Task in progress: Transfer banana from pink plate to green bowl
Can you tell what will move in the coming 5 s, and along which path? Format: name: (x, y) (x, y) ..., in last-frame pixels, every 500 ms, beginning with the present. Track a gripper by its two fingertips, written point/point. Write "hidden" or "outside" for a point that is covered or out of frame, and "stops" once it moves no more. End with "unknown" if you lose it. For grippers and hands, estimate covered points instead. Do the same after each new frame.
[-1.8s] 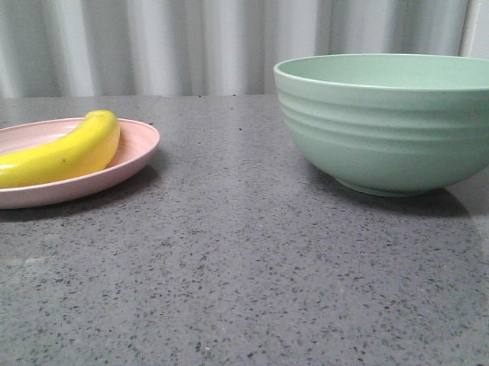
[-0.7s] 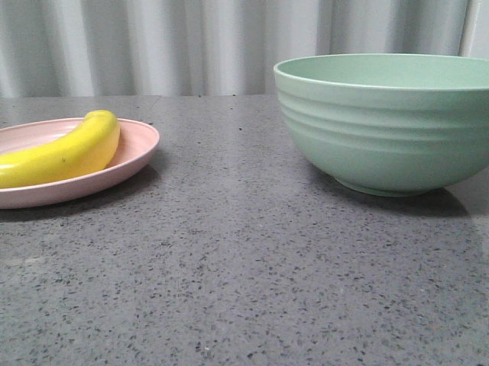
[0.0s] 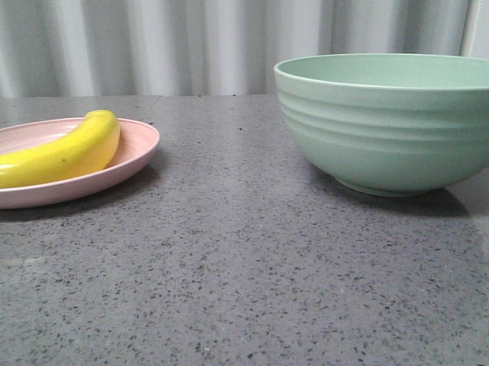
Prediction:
yellow banana: (52, 158) (52, 158) (52, 158) (52, 158) (52, 158) (52, 158) (52, 158) (52, 157) (52, 114) (125, 65) (172, 33)
left black gripper: outside outside outside outside outside (15, 80)/(7, 65) (54, 130)/(36, 113) (85, 170)/(60, 153) (88, 124)/(63, 109) (172, 76)/(147, 61) (231, 38)/(206, 26)

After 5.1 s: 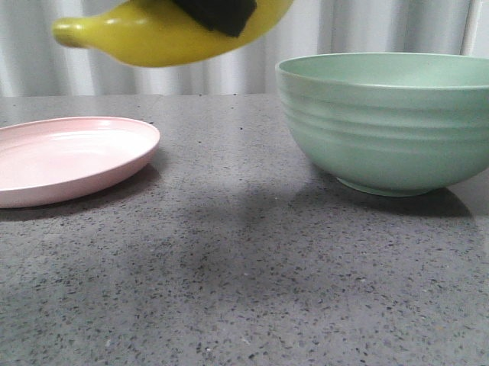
yellow banana: (180, 27) (168, 33) (235, 59) (346, 54) (389, 63) (387, 82) (387, 96) (388, 100) stops
left black gripper: (241, 31)/(215, 19) (231, 37)/(208, 24) outside outside outside outside outside outside outside outside outside

